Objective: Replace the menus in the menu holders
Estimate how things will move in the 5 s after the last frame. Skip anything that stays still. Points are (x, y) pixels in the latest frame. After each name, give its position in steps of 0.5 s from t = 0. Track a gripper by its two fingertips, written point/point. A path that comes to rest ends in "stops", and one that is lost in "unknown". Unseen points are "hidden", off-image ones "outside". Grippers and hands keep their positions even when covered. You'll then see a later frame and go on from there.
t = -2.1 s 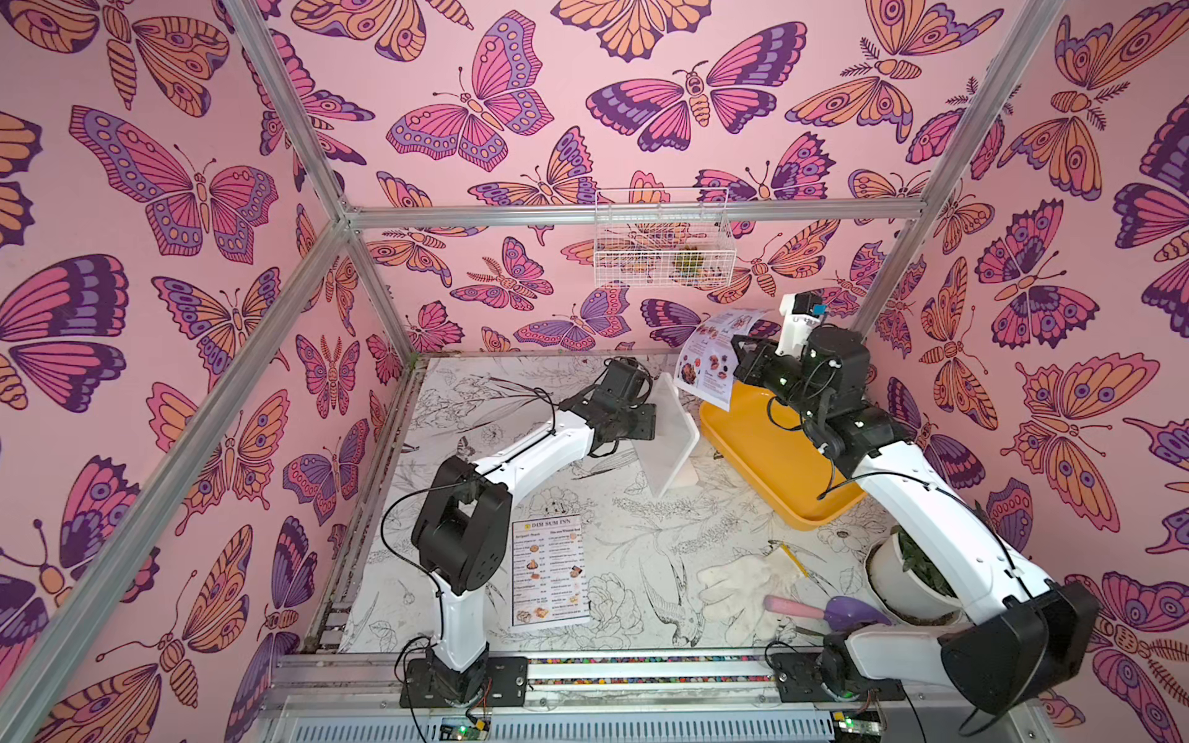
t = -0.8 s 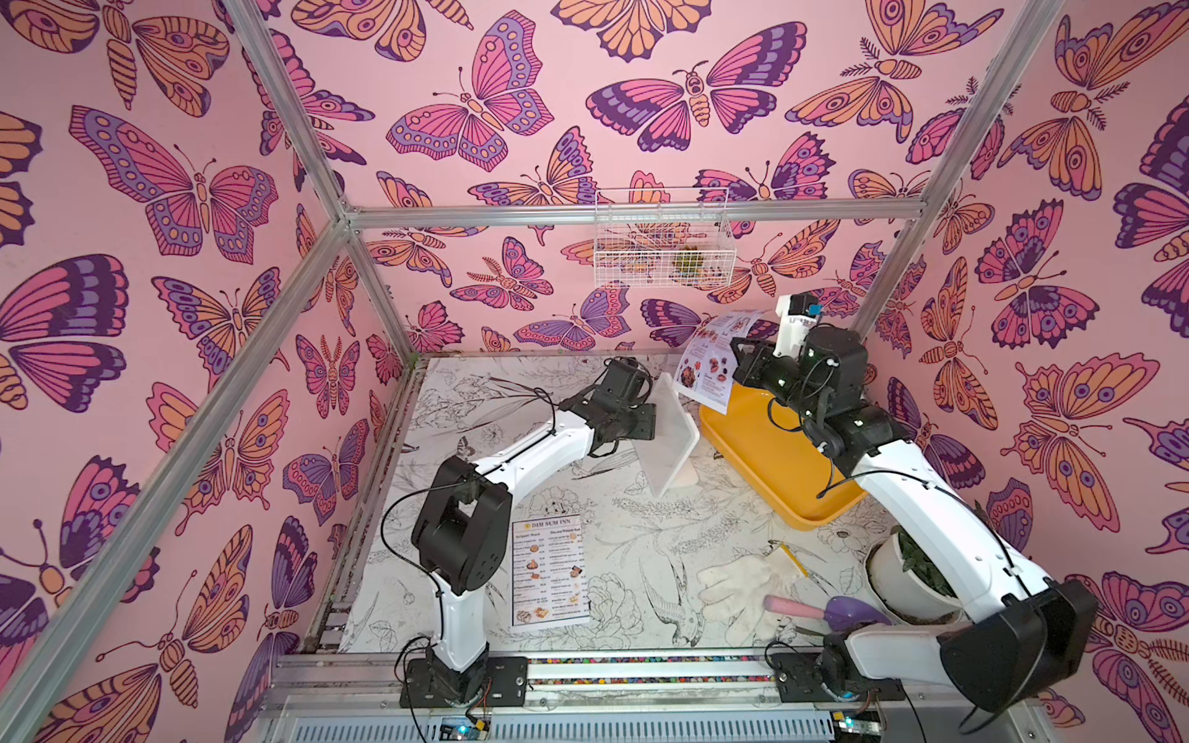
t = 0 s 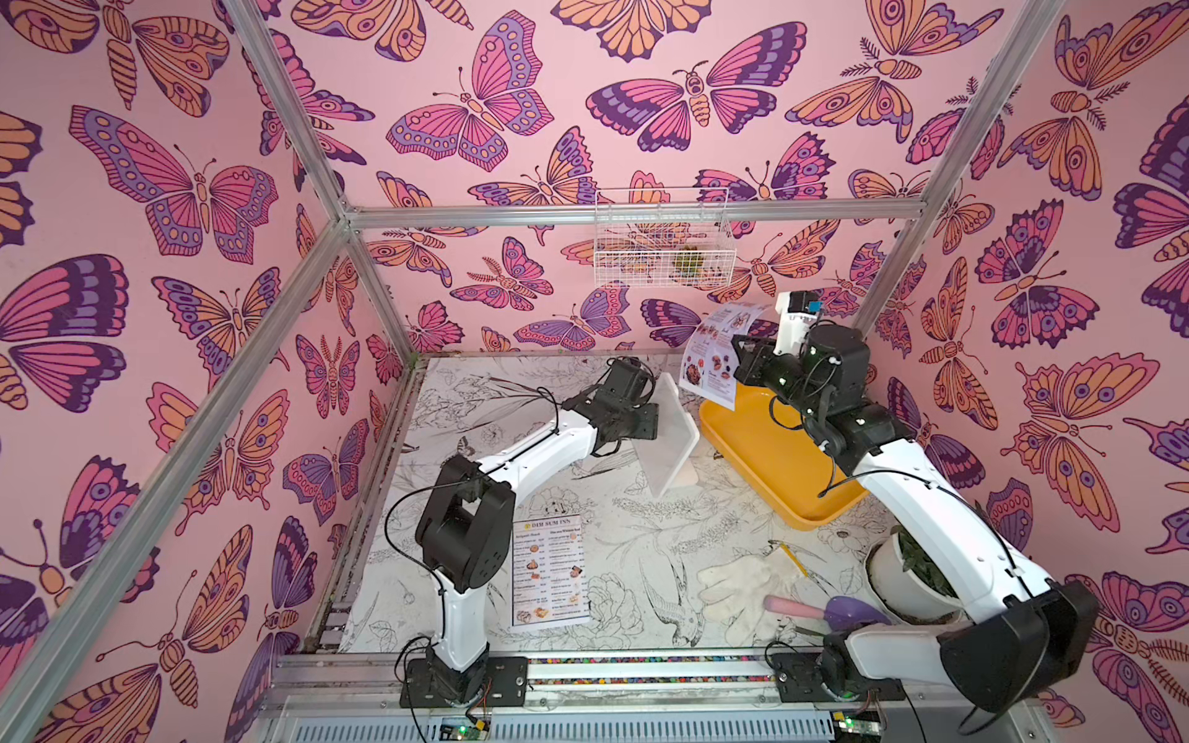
pink special menu sheet: (717, 353) (711, 357) (711, 357) (710, 359) (707, 360) (700, 357) (694, 368) (698, 368) (709, 353) (705, 364) (701, 366)
left gripper: (660, 433)/(660, 409) (660, 433)/(660, 409) (660, 433)/(660, 409) (660, 432)/(660, 408) (660, 433)/(660, 409) (661, 445)/(664, 420) stops
right gripper: (732, 338)/(734, 345) (728, 338)/(730, 345) (728, 338)/(730, 345) (725, 341)/(727, 349) (719, 344)/(721, 351) (709, 345)/(711, 353) (705, 356)/(707, 364) (711, 359)/(713, 367) (720, 348)/(720, 356) (717, 355)/(717, 363) (714, 359)/(714, 366)

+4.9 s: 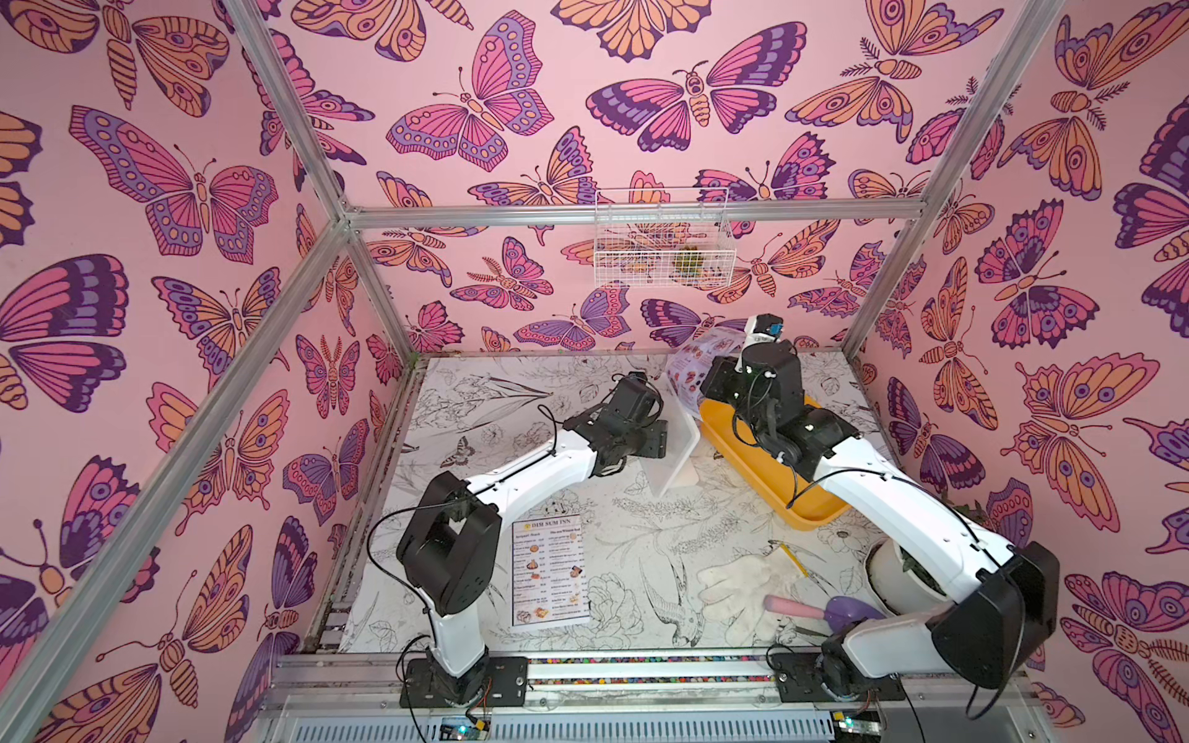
pink special menu sheet: (700, 366) (704, 366) (707, 366) (706, 366) (699, 366) (698, 373) (699, 371) (699, 370) (701, 371) (698, 379) (691, 390)
left gripper: (665, 451)/(669, 424) (663, 437)/(667, 410) (662, 422)/(665, 397) (660, 423)/(664, 398) (660, 431)/(664, 405) stops
right gripper: (713, 358)/(713, 366) (718, 359)/(717, 367) (722, 360)/(720, 368) (720, 361)/(719, 369) (713, 363)/(712, 371) (711, 376)/(710, 383) (709, 377)/(707, 385) (707, 379)/(705, 386) (706, 384)/(704, 391) (703, 388)/(702, 396) (697, 394)/(697, 401)

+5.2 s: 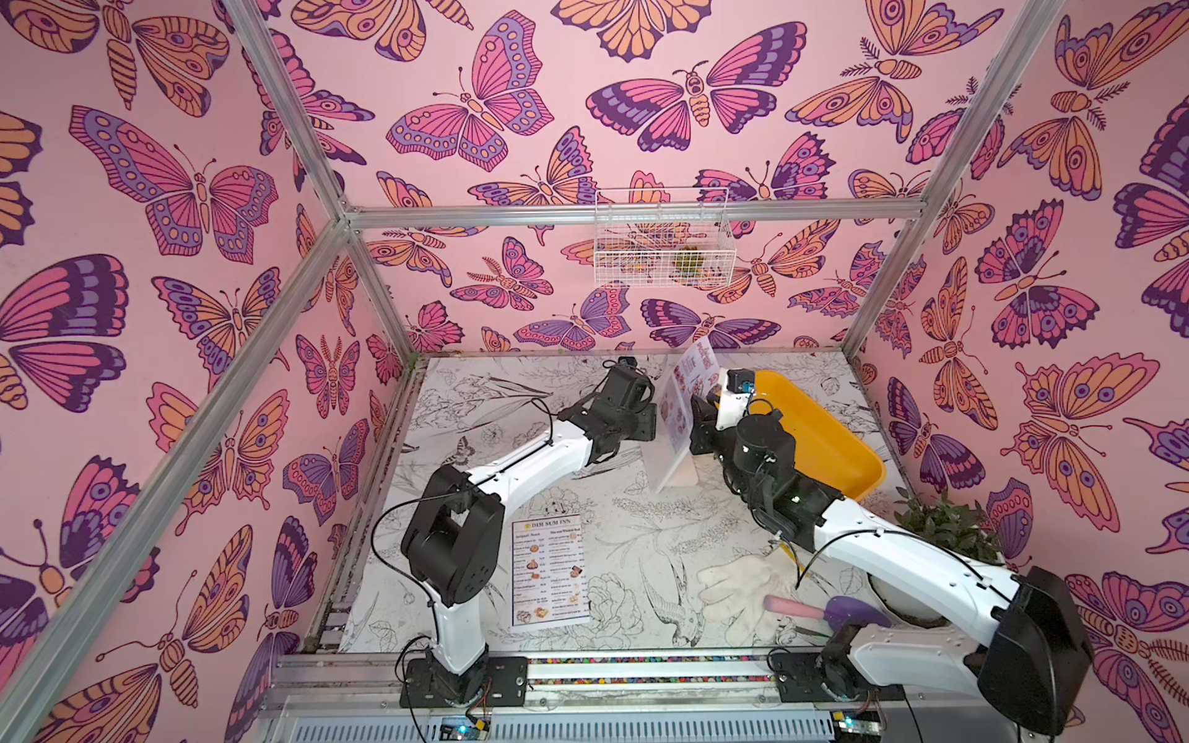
pink special menu sheet: (689, 392) (687, 394) (686, 394) (687, 398) (687, 396) (685, 398) (682, 405) (682, 409) (680, 410) (675, 417) (671, 426)

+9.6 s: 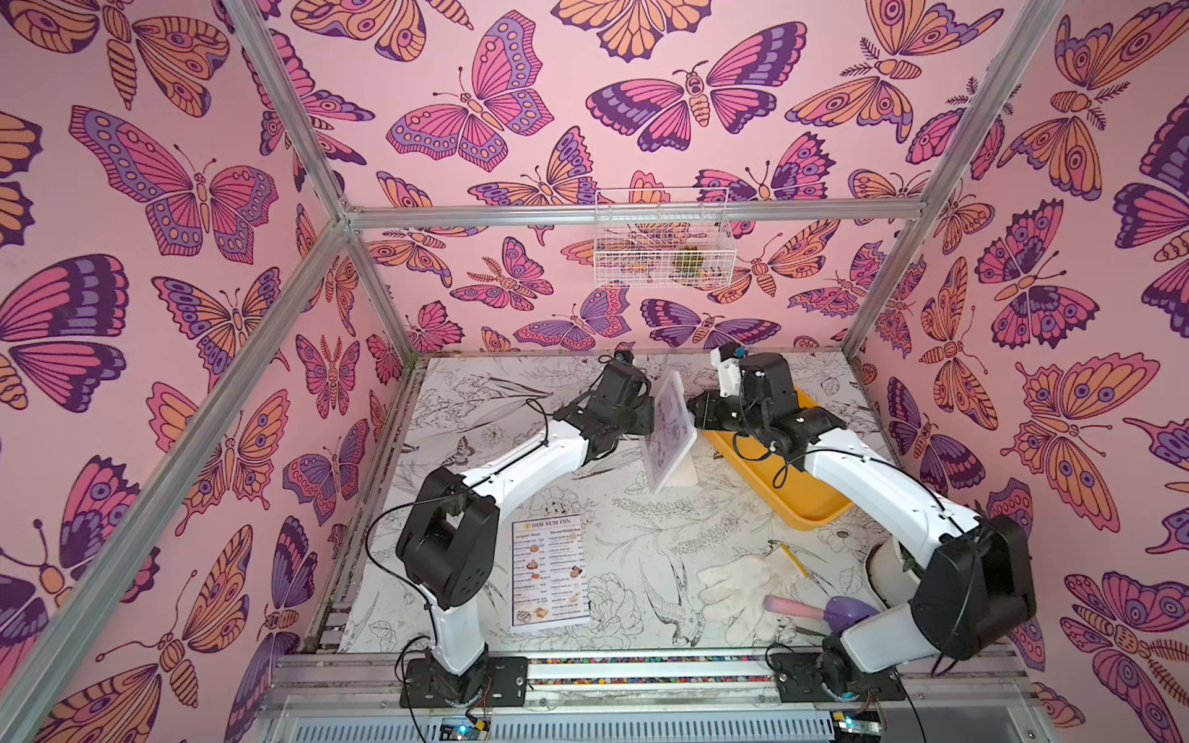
pink special menu sheet: (669, 429) (669, 429) (669, 429) (669, 428) (673, 425) (680, 415) (677, 404) (679, 397) stops
clear acrylic menu holder: (669, 433) (669, 433) (669, 433) (669, 431) (673, 427) (680, 417) (677, 405) (679, 399) stops
left gripper: (652, 431)/(656, 403) (649, 425)/(652, 396) (646, 418)/(648, 389) (640, 418)/(642, 387) (635, 420)/(637, 388) (635, 420)/(637, 388) (634, 420)/(636, 388) (633, 420)/(635, 387) (628, 421)/(630, 388) (576, 434)/(550, 418) (510, 455)/(442, 462)
right gripper: (686, 399)/(687, 405) (686, 412)/(695, 427) (686, 425)/(702, 450) (684, 435)/(696, 462) (688, 437)/(691, 461) (700, 421)/(701, 442) (699, 411)/(704, 431) (705, 404)/(709, 424) (708, 398)/(710, 419) (735, 415)/(735, 439) (777, 443)/(771, 469)

